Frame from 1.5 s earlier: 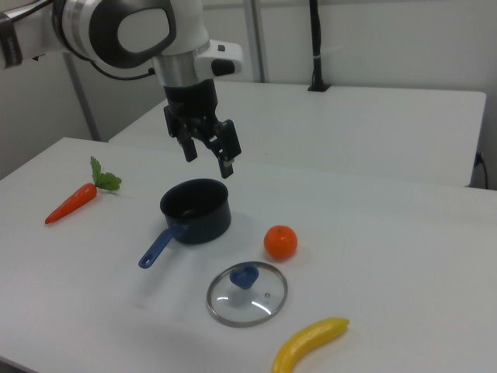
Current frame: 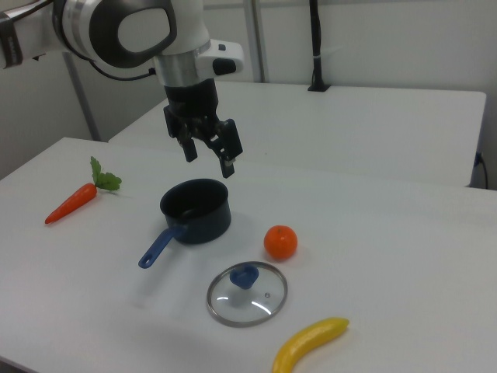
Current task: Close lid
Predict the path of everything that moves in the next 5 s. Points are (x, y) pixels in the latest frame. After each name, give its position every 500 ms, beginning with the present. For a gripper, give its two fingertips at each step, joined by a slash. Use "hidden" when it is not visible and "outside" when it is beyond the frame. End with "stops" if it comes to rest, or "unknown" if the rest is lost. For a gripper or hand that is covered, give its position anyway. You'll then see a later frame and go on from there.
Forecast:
glass lid with blue knob: (247, 292) (247, 292) (247, 292) (247, 292) (247, 292) (247, 292) (247, 292) (247, 292) (247, 293) (246, 288) (238, 258)
gripper: (229, 175)/(195, 161) (230, 174)/(196, 160) (233, 175)/(198, 161) (250, 195)/(215, 179) (268, 242)/(242, 220) (269, 281)/(249, 255) (270, 293)/(251, 267) (263, 292)/(244, 266) (258, 289)/(244, 270) (258, 288)/(246, 271) (257, 270)/(246, 253)

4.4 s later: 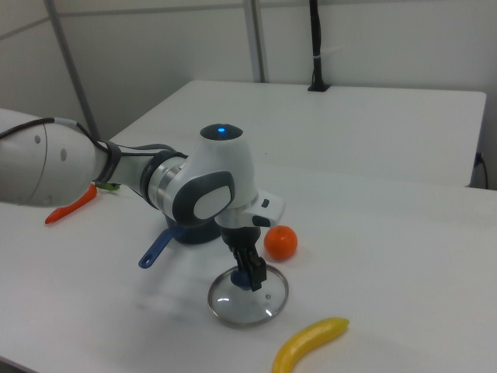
glass lid with blue knob: (248, 293) (239, 263) (231, 233) (213, 214) (189, 202) (188, 196) (191, 193) (193, 195) stops
gripper: (257, 288)/(245, 272) (258, 274)/(247, 257) (248, 242)/(239, 225) (220, 202)/(214, 186) (192, 196)/(186, 182) (190, 189)/(184, 175) (196, 188)/(189, 175) (198, 191)/(191, 178) (199, 192)/(189, 172) (200, 181)/(183, 164) (191, 177)/(162, 165)

